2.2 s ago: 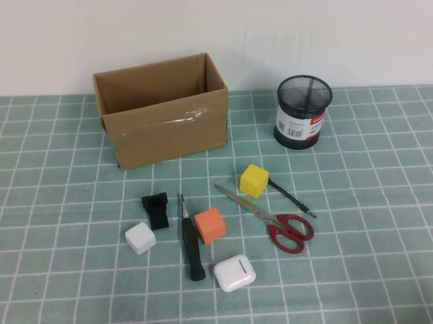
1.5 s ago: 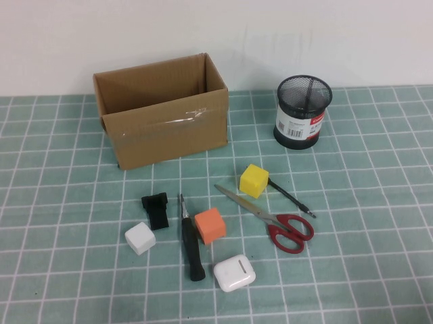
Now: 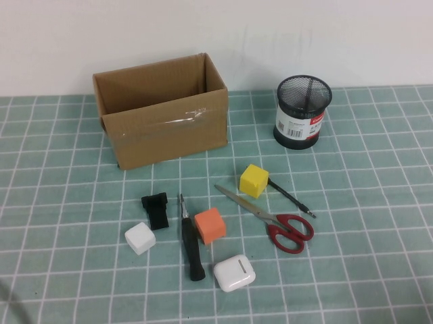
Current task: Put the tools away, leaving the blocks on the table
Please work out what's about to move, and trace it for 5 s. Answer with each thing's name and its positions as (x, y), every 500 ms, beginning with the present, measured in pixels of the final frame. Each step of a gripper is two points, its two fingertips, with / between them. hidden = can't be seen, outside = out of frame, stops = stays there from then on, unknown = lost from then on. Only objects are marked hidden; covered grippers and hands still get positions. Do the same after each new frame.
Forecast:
black-handled screwdriver: (191, 240) (191, 240) (191, 240) (191, 240) (187, 240) (201, 181) (214, 122) (249, 85) (298, 64) (313, 61) (306, 70)
robot's left gripper: outside (64, 242)/(64, 242) (186, 242)/(186, 242) (182, 249)/(202, 252) (185, 242)/(205, 246) (188, 223)/(200, 226) (198, 127)/(211, 132) (241, 75)/(254, 82) (304, 67)/(316, 73) (323, 50)/(334, 54) (312, 64)/(322, 68)

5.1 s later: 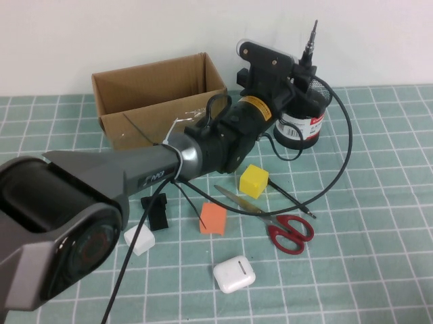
black-handled screwdriver: (304, 72) (300, 87) (306, 94) (311, 101) (315, 106) stops
robot's left gripper: (309, 67)/(320, 71) (292, 62)/(318, 69) (308, 81)/(313, 82) (247, 108)/(247, 108) (148, 156)/(148, 156) (138, 179)/(138, 179) (44, 205)/(44, 205) outside (3, 307)/(3, 307) stops

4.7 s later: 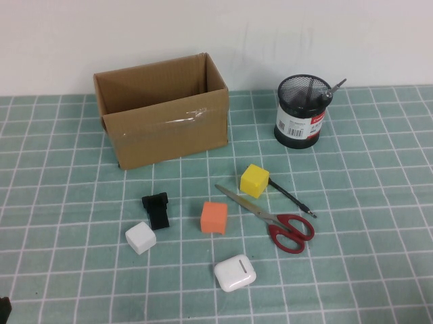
red-handled scissors: (269, 219) (269, 219) (269, 219) (269, 219) (269, 219) (269, 219) (269, 219) (270, 218) (270, 218) (269, 215) (262, 167)
robot's right gripper: outside outside outside outside (344, 194)/(344, 194) (270, 193)/(280, 182) (260, 195)/(270, 184) (256, 189)/(270, 171) (257, 197)/(268, 183) (259, 187)/(259, 187) (270, 92)/(270, 92)

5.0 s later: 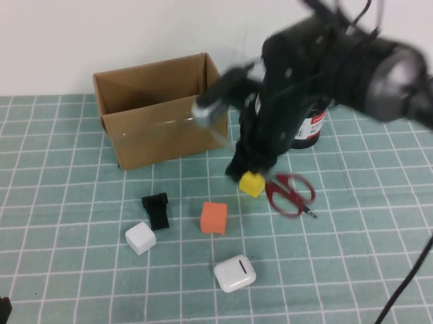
red-handled scissors: (267, 176) (200, 36) (173, 76) (164, 72) hidden hidden hidden hidden hidden hidden hidden
yellow block: (254, 180) (254, 180) (254, 180) (254, 180) (254, 180) (254, 180) (254, 180) (254, 180) (252, 182) (243, 189) (237, 196)
robot's right gripper: (273, 106)/(273, 106) outside outside outside outside (296, 101)/(301, 97) (290, 122)/(294, 119) (278, 118)/(283, 115) (269, 131)/(274, 128) (248, 135)/(252, 131) (268, 144)/(277, 136)

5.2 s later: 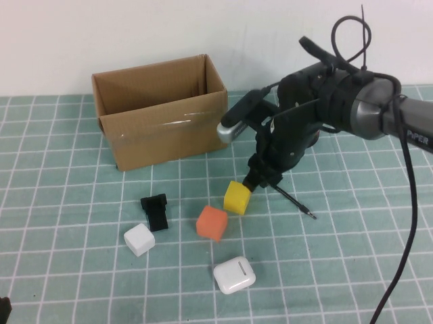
thin black precision screwdriver: (284, 194) (284, 194) (284, 194) (284, 195) (292, 161) (304, 107) (317, 47) (308, 68) (306, 94) stops
robot's right gripper: (269, 152)/(281, 140) (263, 144)/(275, 132) (264, 149)/(276, 138) (274, 153)/(274, 153) (285, 116)/(285, 116) outside outside outside outside outside outside

